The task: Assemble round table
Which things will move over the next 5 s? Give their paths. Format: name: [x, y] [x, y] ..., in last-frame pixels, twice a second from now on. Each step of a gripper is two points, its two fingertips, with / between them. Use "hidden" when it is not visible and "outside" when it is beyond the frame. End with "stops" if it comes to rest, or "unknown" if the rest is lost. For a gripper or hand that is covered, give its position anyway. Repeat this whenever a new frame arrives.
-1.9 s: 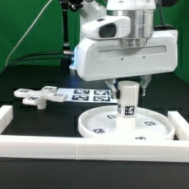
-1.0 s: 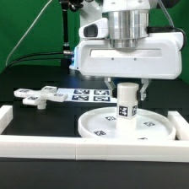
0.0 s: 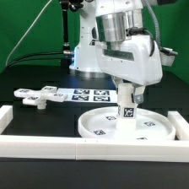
gripper: [125, 96]/[135, 101] [118, 97]/[141, 101] [114, 98]/[145, 98] [114, 99]/[146, 96] [116, 102]/[143, 96] [118, 103]/[137, 95] [130, 103]/[137, 94] [133, 103]/[132, 94] [131, 102]/[126, 95] [129, 101]/[129, 95] [125, 101]/[133, 96]

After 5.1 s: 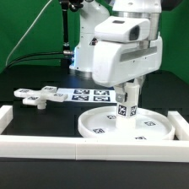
gripper: [124, 101]/[134, 96] [119, 99]/[137, 96] [118, 98]/[138, 98] [119, 97]/[138, 99] [120, 96]/[137, 100] [124, 96]/[132, 101] [128, 97]/[130, 102] [129, 95]/[131, 103] [127, 79]/[142, 82] [125, 72]/[140, 74] [122, 74]/[148, 74]

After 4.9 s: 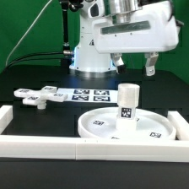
gripper: [124, 73]/[147, 74] [118, 75]/[147, 73] [113, 79]/[143, 76] [108, 83]/[133, 79] [53, 84]/[78, 81] [50, 84]/[76, 81] [30, 86]/[56, 83] [27, 89]/[52, 86] [27, 92]/[52, 88] [28, 95]/[53, 91] [28, 98]/[53, 93]

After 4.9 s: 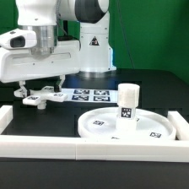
white cross-shaped table base: [41, 96] [42, 96] [52, 91] [78, 79] [115, 61] [128, 64] [130, 69] [129, 76] [128, 80] stops
gripper: [28, 97]/[53, 93] [28, 99]/[53, 94] [33, 98]/[50, 95] [64, 81]/[81, 79] [101, 62]/[121, 60] [118, 65]/[140, 63] [119, 70]/[141, 68] [117, 75]/[139, 73] [117, 80]/[138, 79] stops

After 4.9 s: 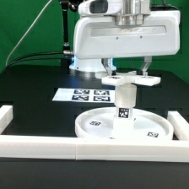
gripper: [116, 81]/[138, 79] [118, 80]/[140, 80] [122, 80]/[139, 81] [124, 80]/[137, 81] [129, 80]/[130, 82] [134, 80]/[123, 83] [136, 74]/[121, 77] [139, 64]/[126, 66] [135, 63]/[145, 64] [131, 65]/[152, 64] [128, 65]/[161, 63]

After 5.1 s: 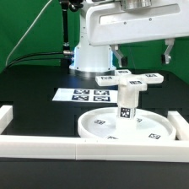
gripper: [128, 66]/[161, 63] [125, 68]/[159, 63] [121, 72]/[150, 67] [119, 76]/[140, 70] [120, 78]/[138, 72] [116, 85]/[135, 78] [119, 84]/[132, 79] [117, 84]/[135, 80] [117, 83]/[140, 82] [119, 82]/[141, 83] [122, 82]/[137, 84]

